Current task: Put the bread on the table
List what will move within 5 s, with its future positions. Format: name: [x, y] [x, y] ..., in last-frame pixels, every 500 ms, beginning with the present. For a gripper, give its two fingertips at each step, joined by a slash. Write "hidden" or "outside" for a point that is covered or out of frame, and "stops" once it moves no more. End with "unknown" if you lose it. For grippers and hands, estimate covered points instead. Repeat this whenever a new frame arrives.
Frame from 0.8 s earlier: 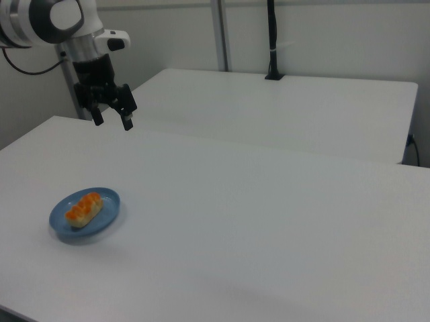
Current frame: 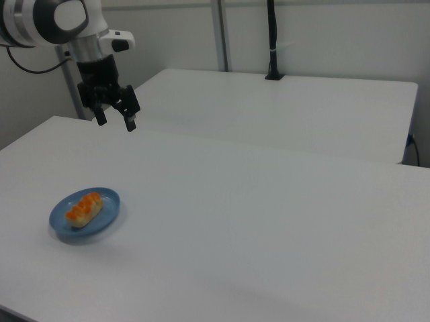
orange-topped bread loaf: [85, 210] [85, 210] [84, 210] [84, 210] [84, 211] [84, 211] [104, 208] [128, 205] [151, 202] [160, 218] [163, 224]
gripper: [131, 129]/[105, 124] [130, 130]/[103, 125] [116, 139]/[89, 133] [91, 166]/[67, 160] [93, 199]/[71, 195] [96, 209]/[77, 206] [90, 212]/[78, 211] [98, 195]/[88, 194] [156, 199]/[143, 199] [175, 218]/[155, 218] [173, 179]/[146, 180]

